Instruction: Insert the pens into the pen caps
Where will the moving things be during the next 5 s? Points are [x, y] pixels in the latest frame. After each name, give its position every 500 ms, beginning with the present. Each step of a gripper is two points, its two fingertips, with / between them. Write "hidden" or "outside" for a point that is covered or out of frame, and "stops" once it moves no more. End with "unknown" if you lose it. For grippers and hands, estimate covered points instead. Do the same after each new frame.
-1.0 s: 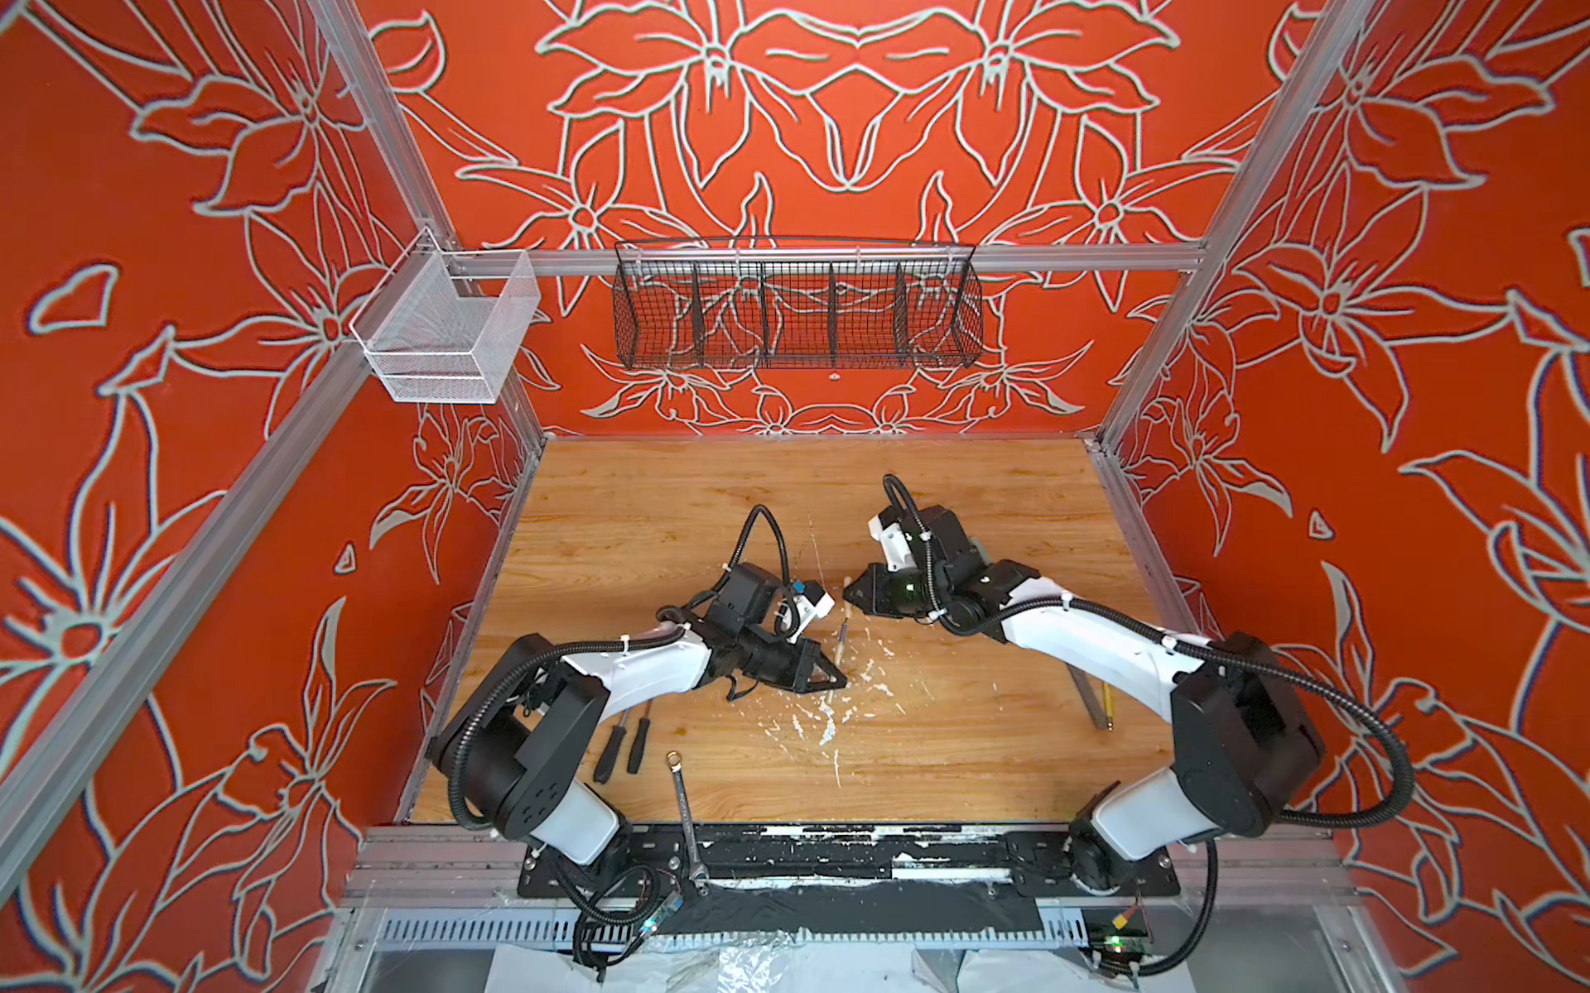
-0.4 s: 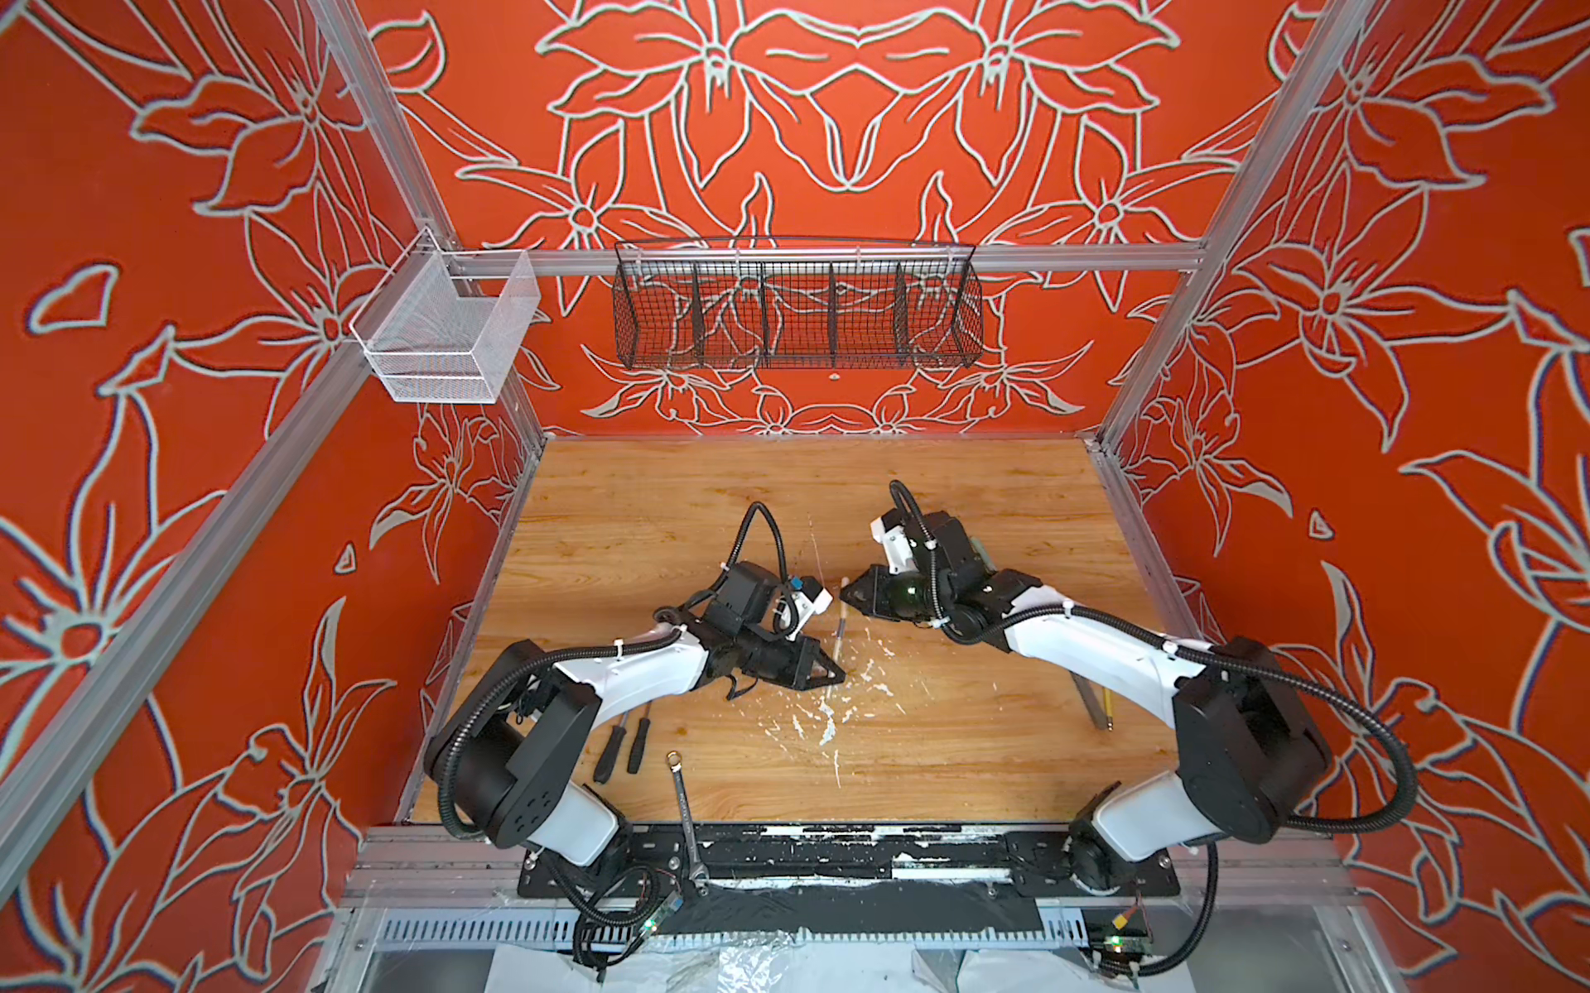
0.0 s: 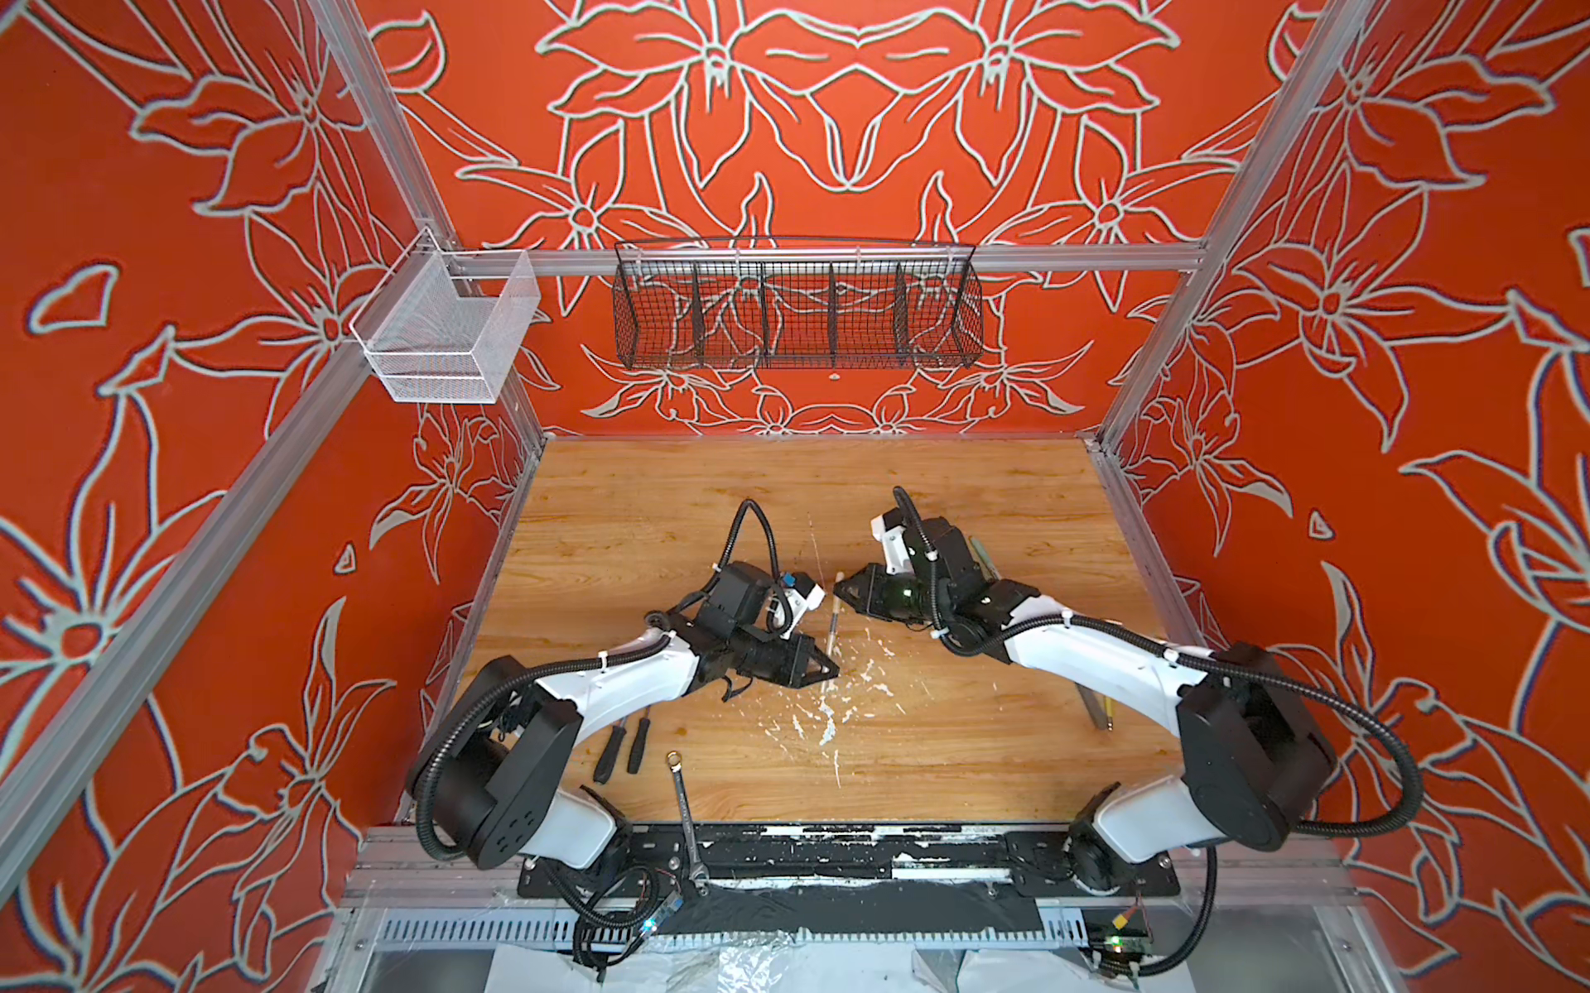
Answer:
beige pen: [832, 638] [825, 630] [821, 624] [819, 615] [818, 601] [861, 614] [905, 620] [946, 622] [969, 621] stops
beige pen cap: [837, 591] [829, 586] [824, 585] [822, 578] [820, 566] [864, 581] [901, 589] [934, 593] [953, 595] stops
robot's left gripper: [830, 664]/[832, 665] [826, 650]/[828, 651] [822, 643]/[824, 644] [820, 636]/[822, 636] [820, 622]/[822, 622] [806, 578]/[833, 595] [783, 599]/[820, 617] [770, 586]/[814, 601] [698, 551]/[757, 557] [602, 595]/[661, 590] [601, 582]/[659, 576]
robot's right gripper: [832, 591]/[837, 592] [822, 592]/[826, 593] [819, 593]/[823, 594] [815, 594]/[819, 595] [812, 577]/[816, 577] [850, 574]/[854, 574] [907, 569]/[912, 569] [934, 590]/[939, 588] [937, 596]/[964, 582] [953, 591]/[1008, 571] [973, 607]/[1031, 594]

